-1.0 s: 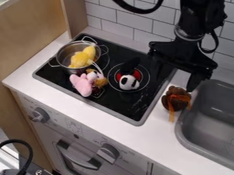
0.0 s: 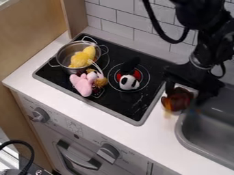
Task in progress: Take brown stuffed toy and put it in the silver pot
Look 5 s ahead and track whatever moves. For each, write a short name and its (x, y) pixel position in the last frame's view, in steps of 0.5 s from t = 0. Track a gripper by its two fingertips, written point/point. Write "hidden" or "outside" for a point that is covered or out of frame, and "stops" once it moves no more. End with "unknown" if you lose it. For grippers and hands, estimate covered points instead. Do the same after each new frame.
brown stuffed toy with orange ribbon: (177, 100) (178, 100) (174, 100) (146, 78) (108, 56) (79, 41) (65, 36) (66, 46) (67, 55) (72, 51) (69, 56)
black robot gripper: (168, 95)/(196, 106) (172, 96)/(195, 104) (170, 96)/(189, 103) (145, 71)/(163, 81) (111, 53)/(126, 62) (83, 40)/(94, 51) (70, 35)/(79, 44) (71, 44)/(79, 53) (73, 52)/(83, 62) (78, 46)/(95, 61) (83, 44)/(102, 61)

